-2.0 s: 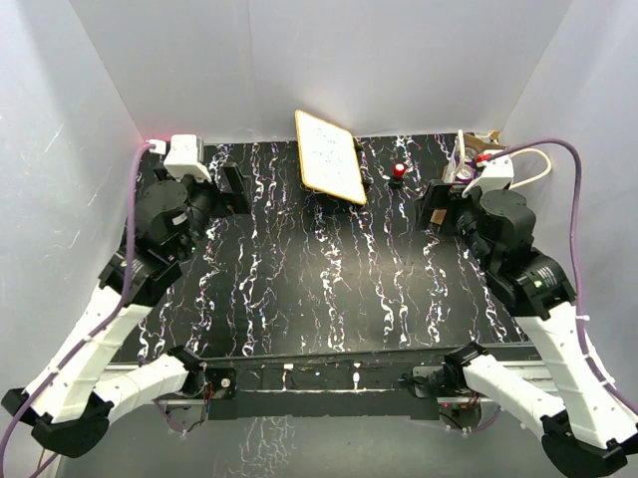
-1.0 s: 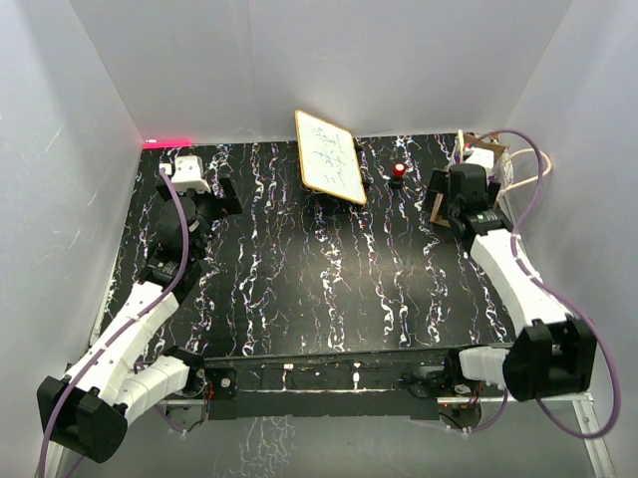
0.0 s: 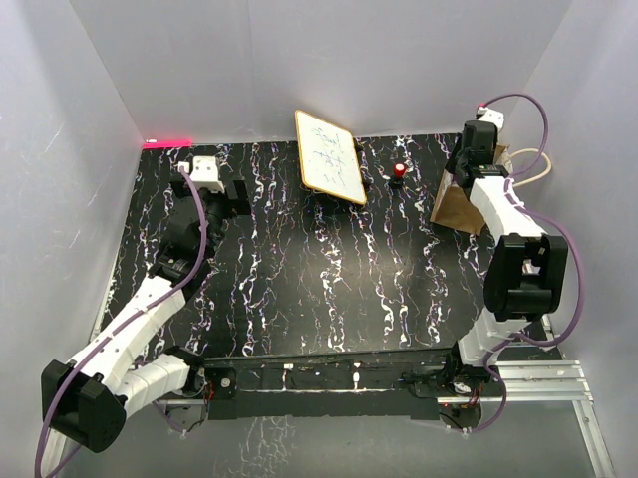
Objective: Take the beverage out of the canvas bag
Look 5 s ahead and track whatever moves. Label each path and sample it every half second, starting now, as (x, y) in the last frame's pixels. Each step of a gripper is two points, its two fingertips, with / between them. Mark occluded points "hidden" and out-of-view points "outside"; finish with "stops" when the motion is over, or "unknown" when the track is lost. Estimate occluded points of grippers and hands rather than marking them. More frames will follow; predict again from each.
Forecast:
brown canvas bag: (469, 185) (461, 203) (442, 237) (410, 270) (385, 284) (385, 285) (385, 285) (385, 285) (382, 285) (360, 284) (336, 280)
purple soda can: hidden hidden (437, 231) hidden hidden (372, 281) (372, 281) (372, 281) (369, 281) (351, 279) (326, 276)
red cola can: hidden hidden hidden hidden hidden (396, 298) (396, 298) (396, 298) (393, 298) (372, 296) (347, 292)
purple soda can: hidden hidden (429, 217) hidden hidden (373, 260) (373, 260) (373, 260) (371, 260) (354, 258) (330, 256)
purple soda can: hidden hidden hidden hidden (397, 272) (397, 272) (397, 272) (397, 272) (394, 272) (376, 271) (351, 269)
red cola can: hidden hidden hidden (398, 287) (371, 303) (370, 304) (370, 304) (370, 304) (367, 303) (345, 301) (320, 298)
robot's left gripper: (205, 180)/(245, 181) (210, 184)/(249, 186) (212, 186)/(251, 188) (213, 187)/(252, 189) (229, 194)/(264, 191) (278, 234)/(300, 229) (329, 247)/(354, 250) (341, 258)/(356, 260) (328, 253)/(330, 253) (296, 238)/(299, 238) (289, 236)/(292, 236)
robot's right gripper: (456, 161)/(458, 162) (453, 193)/(456, 194) (431, 236)/(434, 237) (355, 270)/(357, 270) (303, 283)/(326, 277) (362, 258)/(398, 252) (407, 233)/(450, 239) (439, 225)/(478, 237) (431, 242)/(463, 255) (417, 243)/(448, 256) (391, 265)/(413, 271)

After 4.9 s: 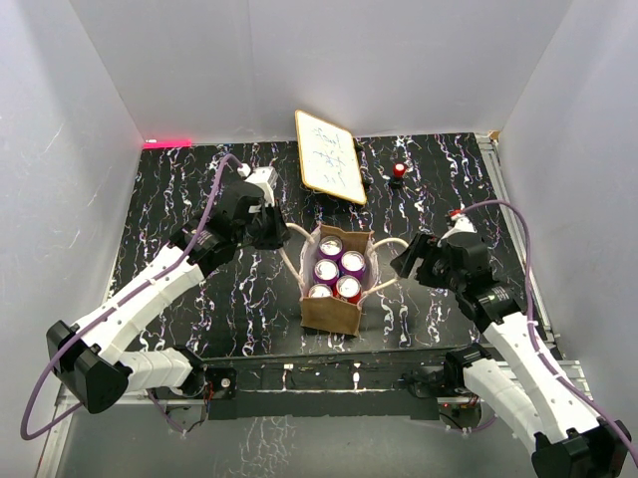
robot's left gripper: (289, 235)/(291, 235) (271, 236)/(294, 238) (334, 236)/(359, 249) (318, 261)/(347, 275) (316, 257)/(347, 272) (320, 255)/(351, 267) (311, 259)/(343, 274) (311, 263)/(340, 279) (317, 262)/(342, 274) (315, 259)/(336, 269) (318, 257)/(340, 267)
robot's right gripper: (393, 261)/(418, 268) (394, 266)/(399, 267) stops

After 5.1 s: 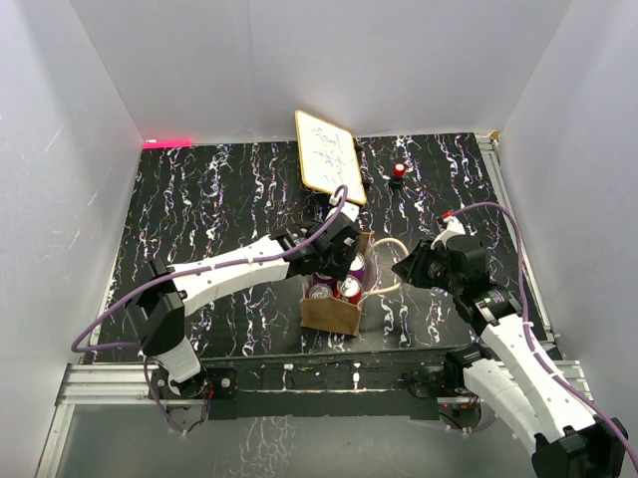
purple soda can: (326, 276) (326, 276) hidden hidden (329, 268) hidden (317, 218) (239, 197) (232, 226) (228, 218) (224, 218)
robot's left gripper: (318, 259)/(341, 268) (314, 266)/(339, 276) (310, 277)/(337, 289) (311, 276)/(334, 286) (310, 258)/(334, 270) (320, 247)/(345, 259) (320, 203)/(347, 214) (216, 224)/(246, 223) (218, 230)/(243, 228) (213, 216)/(236, 213) (211, 221)/(234, 218)

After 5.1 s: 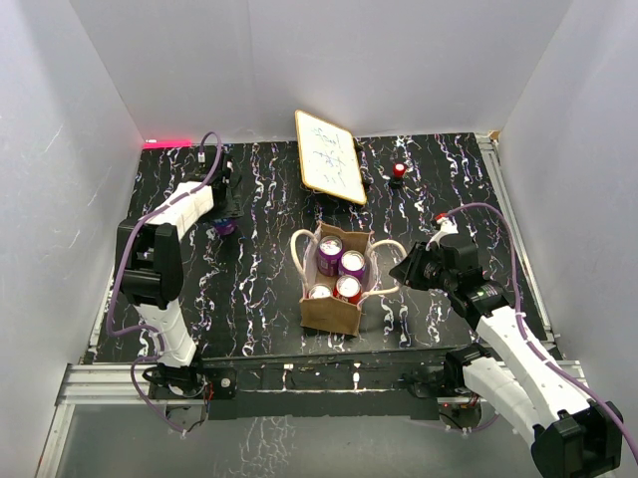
red cola can: (347, 292) (347, 292) (347, 292) (347, 292) (347, 292) hidden hidden hidden hidden hidden (342, 271)
robot's left gripper: (211, 221)/(233, 218) (202, 218)/(235, 213) (206, 208)/(243, 204) (293, 232)/(322, 245) (328, 266)/(357, 285) (329, 268)/(358, 286) (330, 278)/(360, 296) (330, 280)/(361, 300) (332, 284)/(358, 301) (335, 284)/(357, 298) (333, 260)/(356, 276)
robot's right gripper: (391, 271)/(395, 272) (391, 271)/(395, 272) (391, 270)/(395, 271) (392, 269)/(396, 270) (392, 269)/(396, 270) (392, 283)/(396, 285) stops

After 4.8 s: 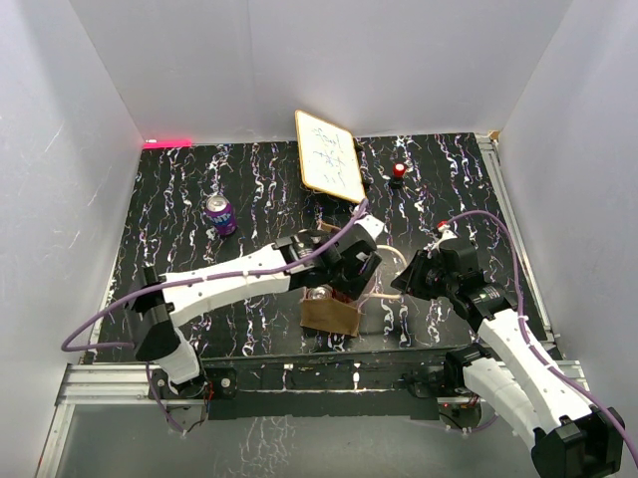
red cola can: (346, 286) (334, 244) (272, 219) hidden (265, 209) (260, 208) (255, 210) (254, 212) (252, 214) stops
robot's left gripper: (335, 270)/(358, 285) (320, 233)/(345, 249) (245, 206)/(276, 216) (239, 241)/(267, 248) (247, 208)/(272, 211) (246, 201)/(269, 202) (241, 204)/(264, 205) (239, 206)/(262, 207) stops

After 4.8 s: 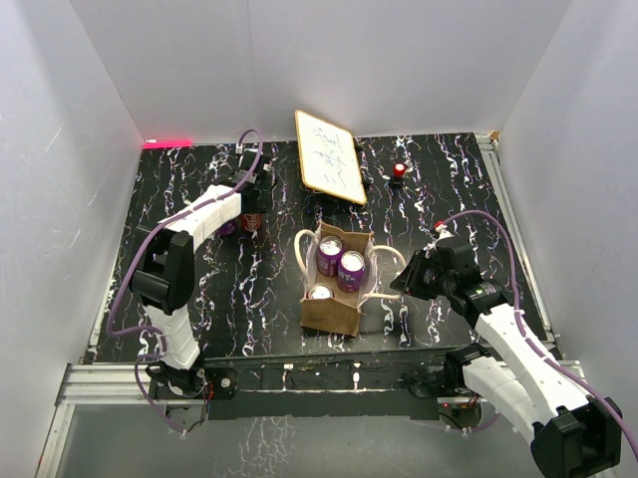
robot's left gripper: (237, 209)/(260, 209) (229, 199)/(260, 198) (250, 214)/(281, 215) (336, 264)/(359, 278) (324, 255)/(350, 270) (328, 229)/(358, 246) (325, 272)/(345, 286) (310, 275)/(339, 296) (310, 279)/(337, 302) (306, 286)/(333, 308) (307, 293)/(328, 310)

